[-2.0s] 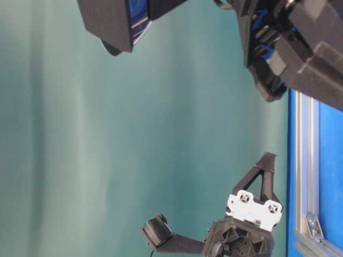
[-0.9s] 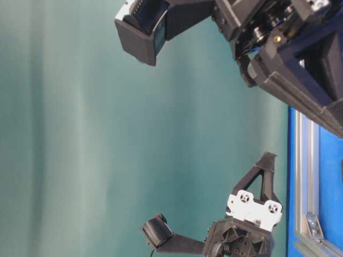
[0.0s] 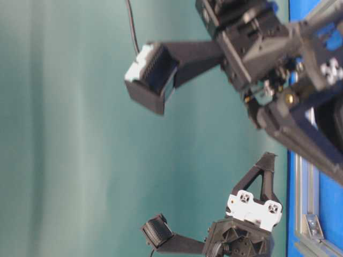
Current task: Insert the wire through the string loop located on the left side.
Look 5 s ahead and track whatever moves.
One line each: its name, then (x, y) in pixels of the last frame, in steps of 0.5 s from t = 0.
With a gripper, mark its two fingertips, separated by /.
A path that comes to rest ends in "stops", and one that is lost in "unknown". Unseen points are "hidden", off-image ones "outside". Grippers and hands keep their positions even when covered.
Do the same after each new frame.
left gripper: (275, 155)/(272, 154) (275, 155)/(272, 154) (275, 155)/(272, 154) (275, 155)/(272, 154) (275, 155)/(272, 154) (275, 155)/(272, 154) (275, 155)/(272, 154) (275, 155)/(272, 154) (279, 175)/(276, 174) (284, 201)/(281, 200) outside

